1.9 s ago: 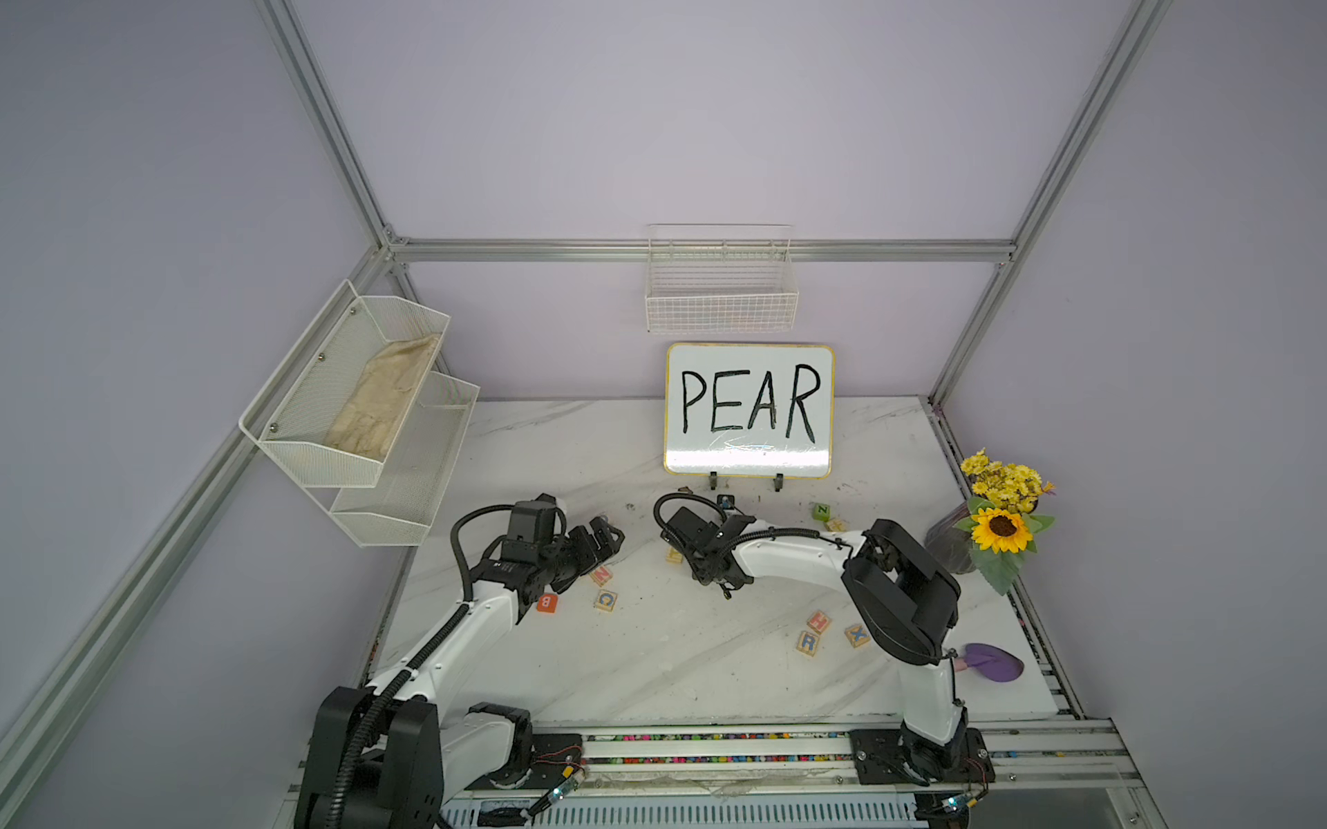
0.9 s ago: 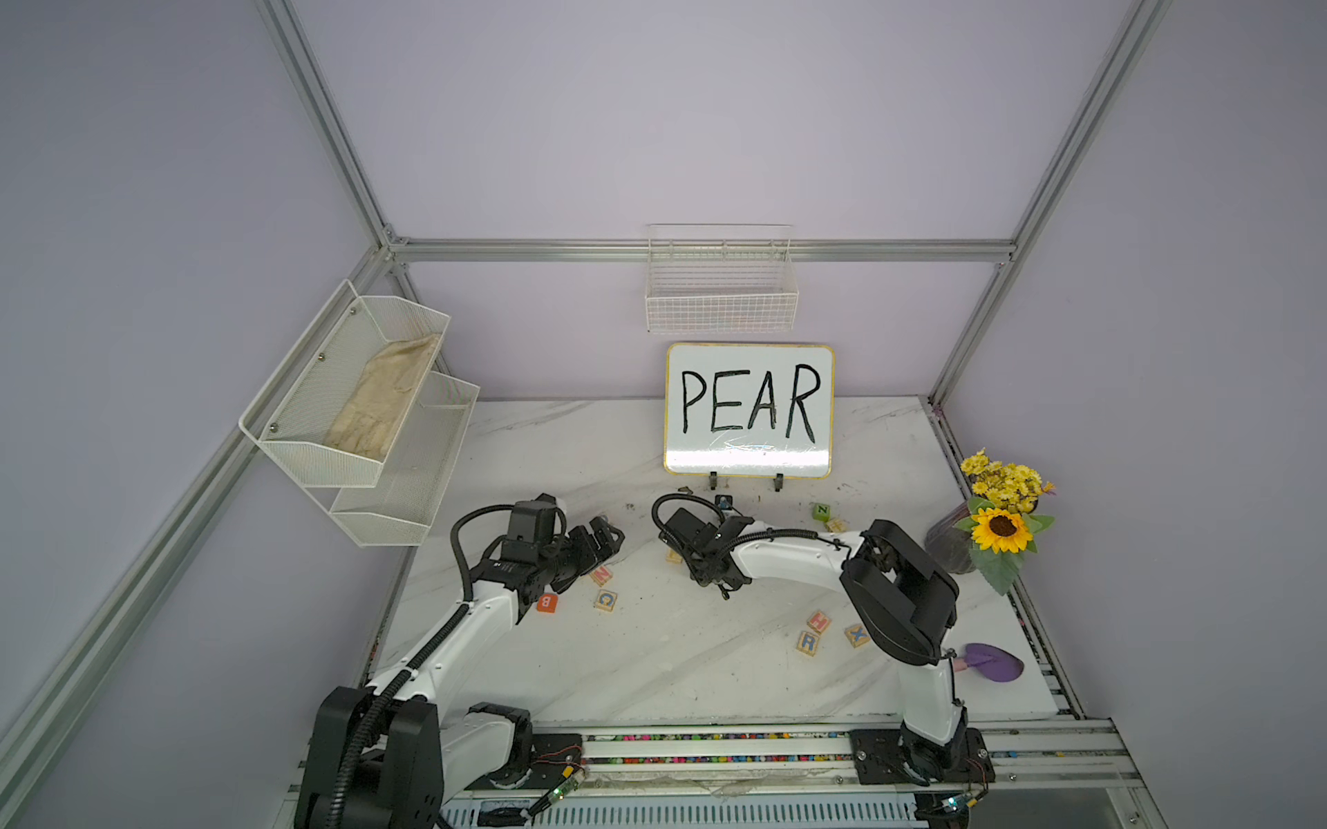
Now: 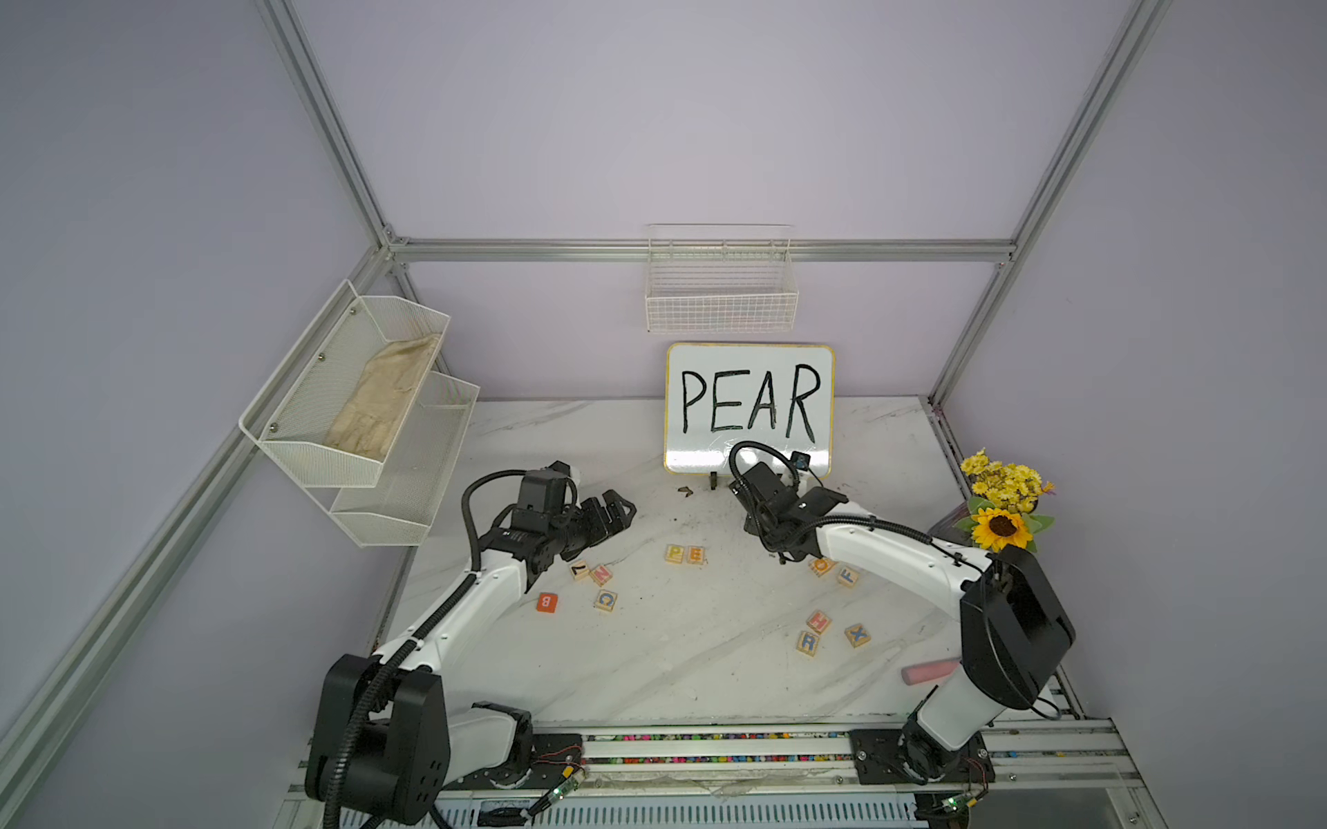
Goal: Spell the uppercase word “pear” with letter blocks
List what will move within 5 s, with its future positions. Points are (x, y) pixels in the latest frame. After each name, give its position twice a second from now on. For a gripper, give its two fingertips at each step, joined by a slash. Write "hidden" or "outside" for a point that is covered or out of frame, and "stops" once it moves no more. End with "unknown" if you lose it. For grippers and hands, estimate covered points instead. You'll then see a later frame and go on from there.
robot's left gripper: (596, 532)/(635, 509) (648, 515)/(690, 501) (648, 518)/(691, 506) (692, 523)/(734, 524) (750, 528)/(789, 544) (756, 533)/(795, 551) (753, 530)/(793, 549) (752, 530)/(793, 549) (746, 523)/(787, 540) (706, 501)/(749, 511) (657, 504)/(702, 505)
robot's right gripper: (761, 511)/(798, 522) (817, 521)/(844, 541) (818, 543)/(842, 563) (821, 546)/(845, 567) (821, 544)/(843, 564) (822, 548)/(841, 565) (826, 552)/(841, 564) (829, 553)/(842, 564) (829, 532)/(844, 540) (773, 511)/(788, 509) (729, 535)/(740, 527)

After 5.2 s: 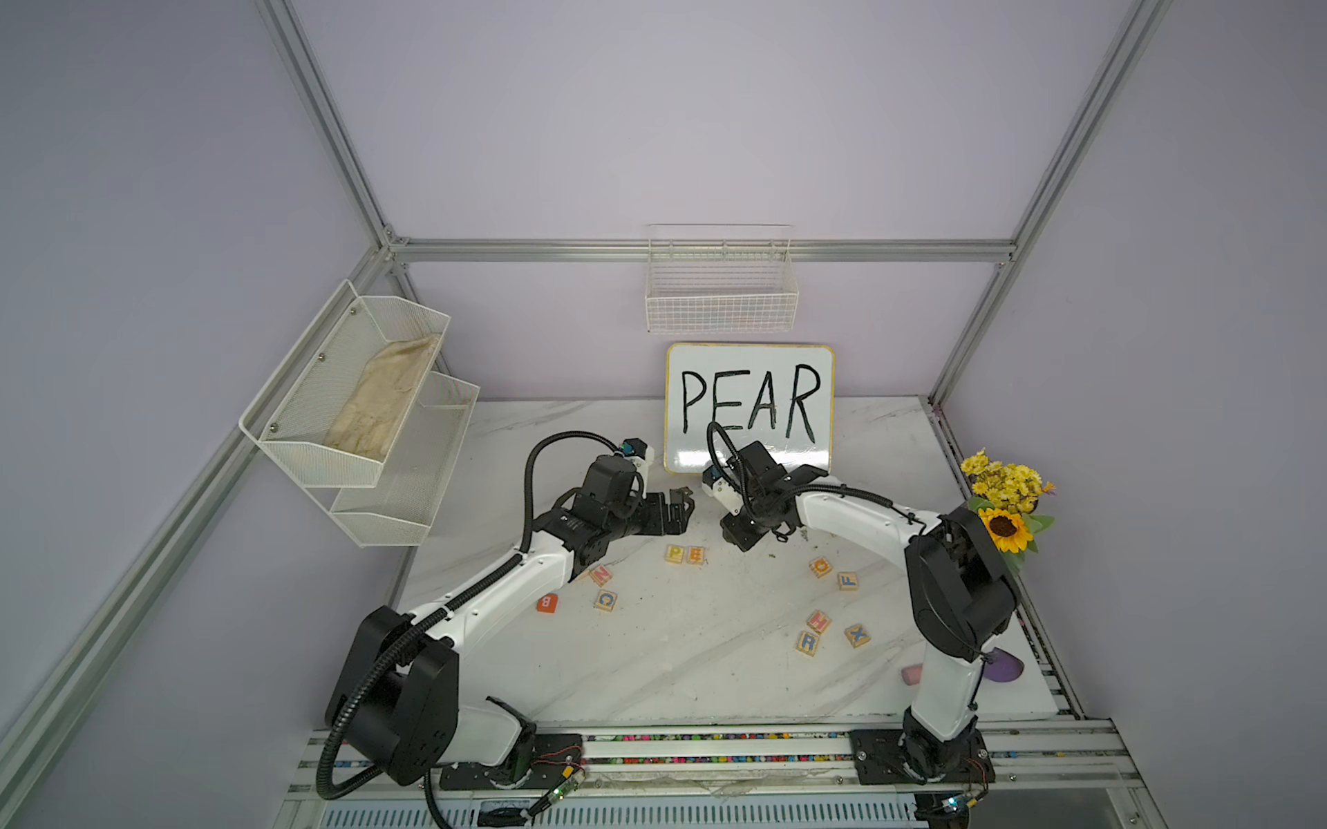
robot's left gripper: (647, 504)/(693, 504) (636, 508)/(683, 507) (625, 513)/(673, 509) stops
robot's right gripper: (725, 538)/(735, 528) (718, 557)/(724, 544) (717, 564)/(722, 550) stops

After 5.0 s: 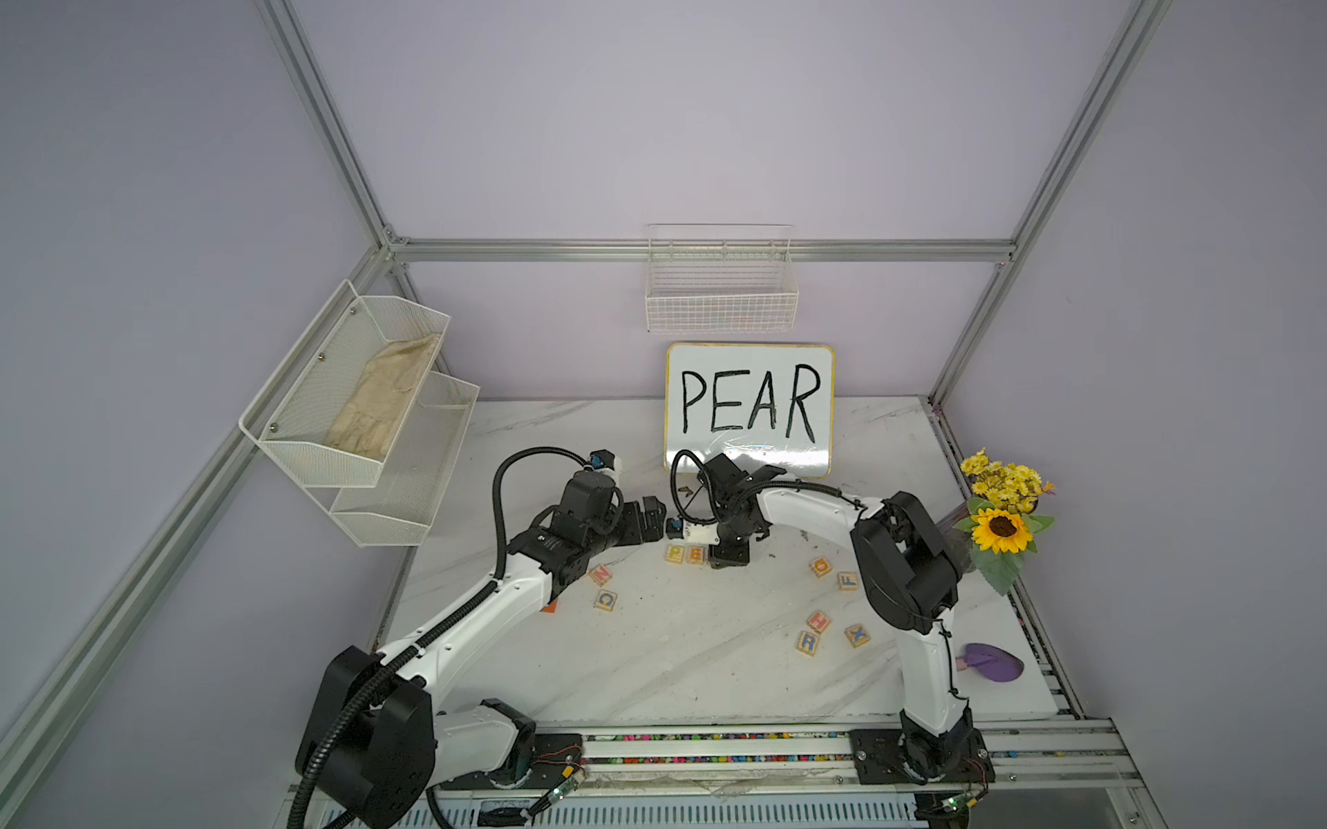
robot's right gripper: (715, 567)/(715, 549) (716, 569)/(716, 546) (714, 547)/(719, 524) (710, 533)/(716, 510) (713, 550)/(719, 529) (718, 548)/(722, 533) (721, 561)/(724, 546) stops

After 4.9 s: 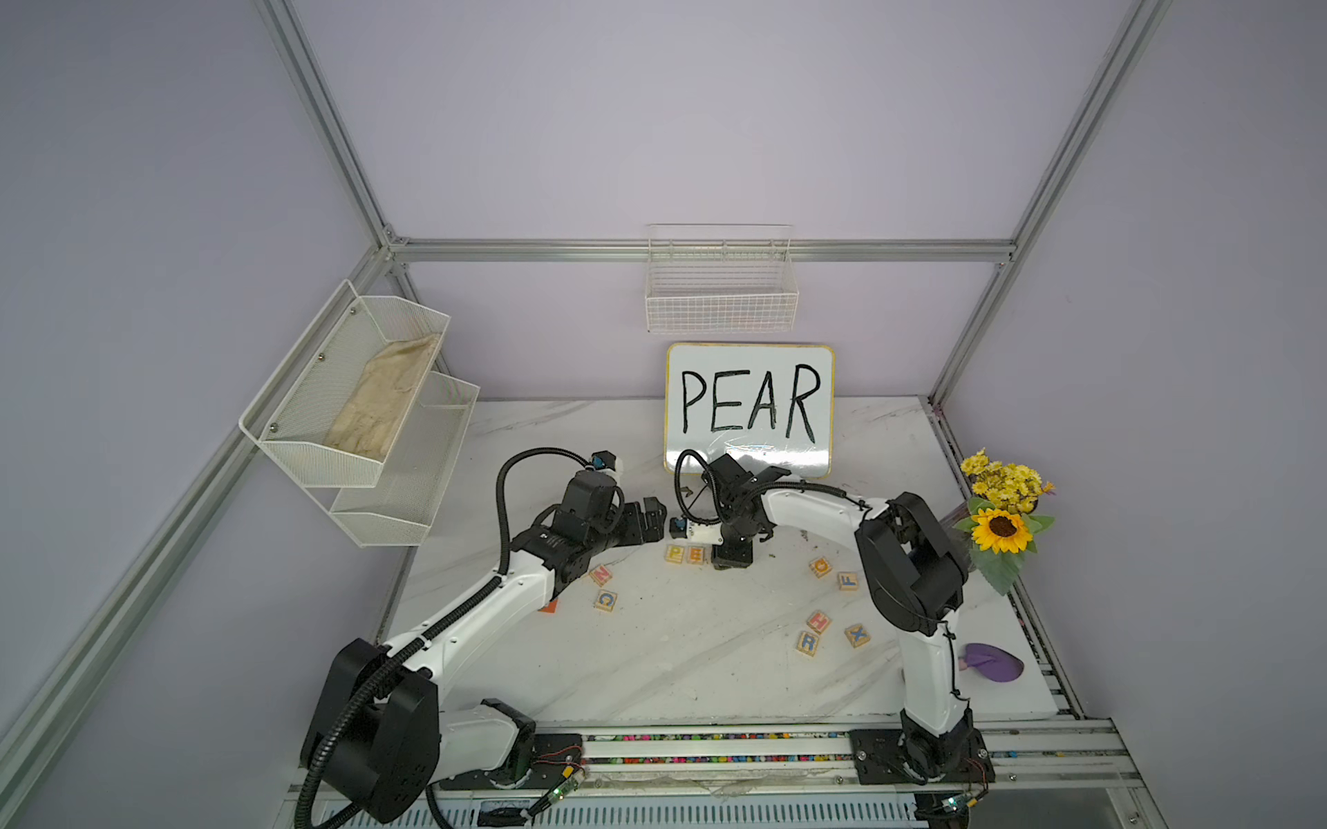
robot's left gripper: (617, 516)/(665, 510) (617, 516)/(665, 510) (617, 516)/(665, 511) (617, 513)/(664, 508) (621, 514)/(667, 509) (634, 523)/(679, 517) (651, 506)/(695, 501) (694, 511)/(739, 513) (725, 516)/(770, 528) (714, 526)/(760, 544) (692, 545)/(738, 567)
robot's right gripper: (716, 569)/(716, 547) (716, 573)/(716, 543) (715, 552)/(720, 523) (721, 542)/(730, 508) (728, 533)/(761, 499) (741, 542)/(791, 544) (744, 536)/(794, 546) (812, 513)/(863, 533) (839, 538)/(887, 557) (810, 589)/(855, 603) (814, 637)/(853, 648)

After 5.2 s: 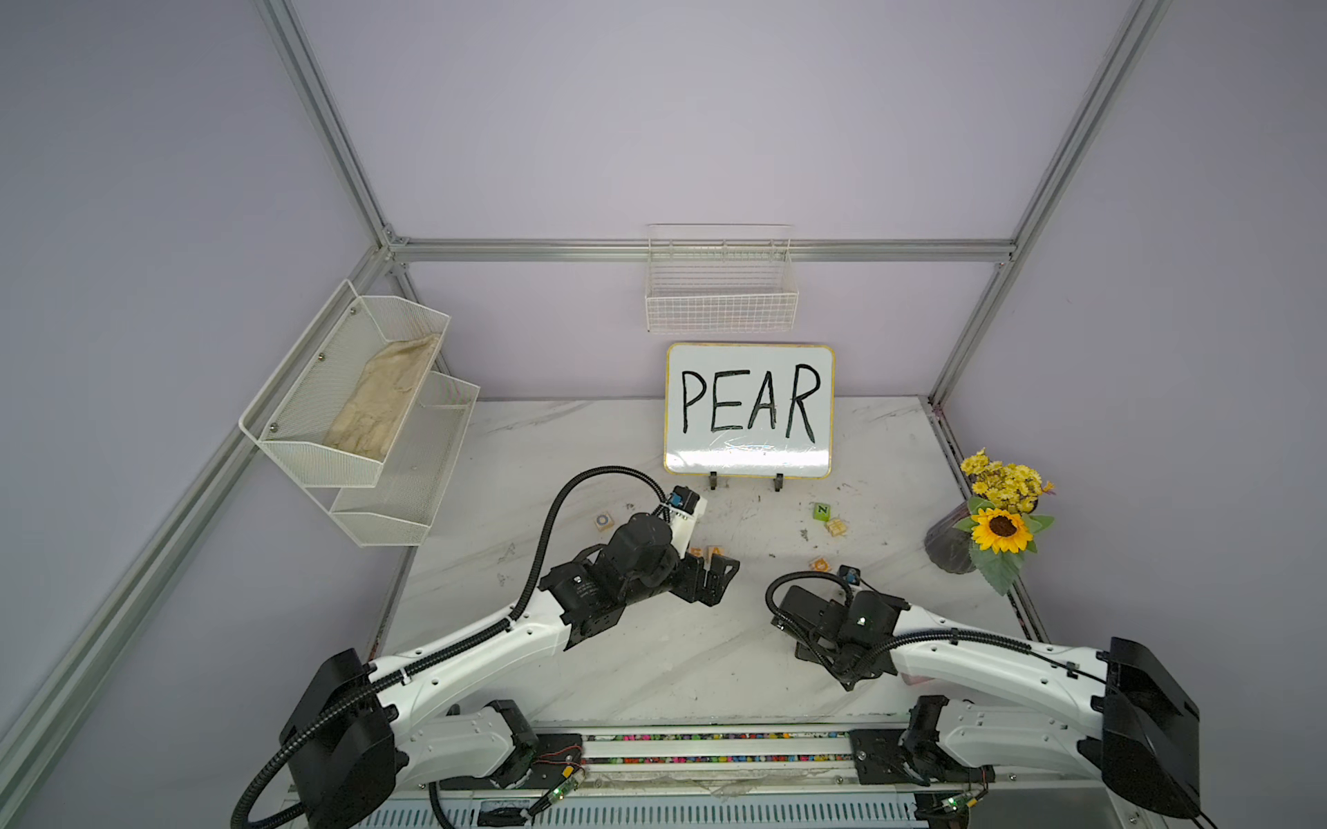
robot's left gripper: (692, 544)/(738, 566) (686, 540)/(734, 560) (683, 538)/(732, 558) (680, 537)/(730, 556) (679, 540)/(728, 559) (670, 539)/(721, 556) (647, 532)/(698, 543) (633, 514)/(684, 519) stops
robot's right gripper: (809, 639)/(847, 650) (799, 637)/(834, 648) (795, 641)/(827, 652) (796, 640)/(823, 650) (804, 641)/(821, 649) (791, 625)/(808, 631) (753, 573)/(770, 574) (732, 558)/(747, 558) stops

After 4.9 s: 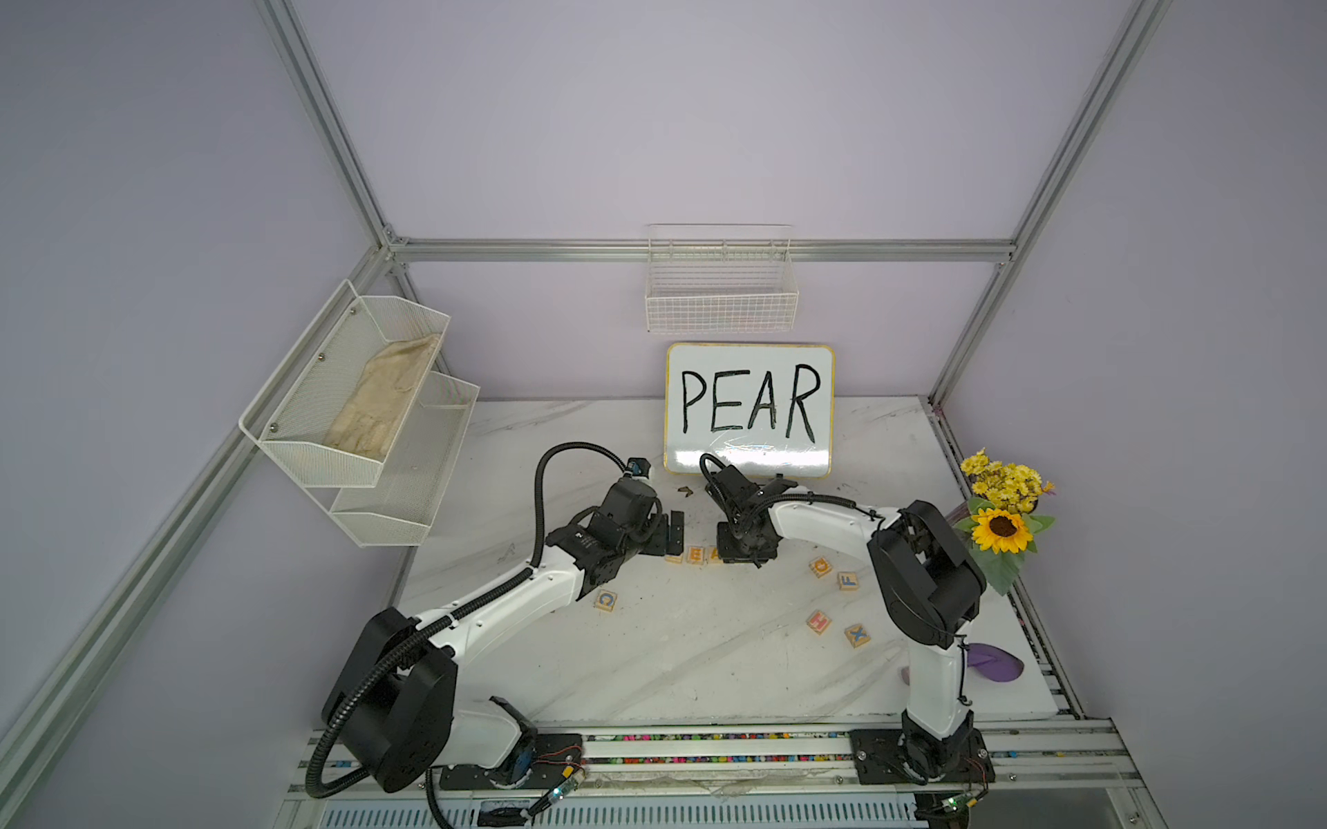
robot's left gripper: (631, 518)/(682, 522) (632, 518)/(683, 523) (633, 518)/(683, 523) (633, 519)/(684, 523) (633, 517)/(683, 522) (574, 480)/(628, 479) (474, 485)/(531, 469) (481, 520)/(533, 505) (495, 506)/(547, 497) stops
robot's right gripper: (729, 554)/(746, 555) (729, 555)/(747, 555) (729, 555)/(748, 555) (726, 552)/(750, 553) (722, 525)/(766, 526) (793, 451)/(847, 450) (880, 476)/(935, 487) (868, 497)/(920, 504) (851, 495)/(900, 496) (842, 507)/(890, 506) (825, 518)/(869, 515)

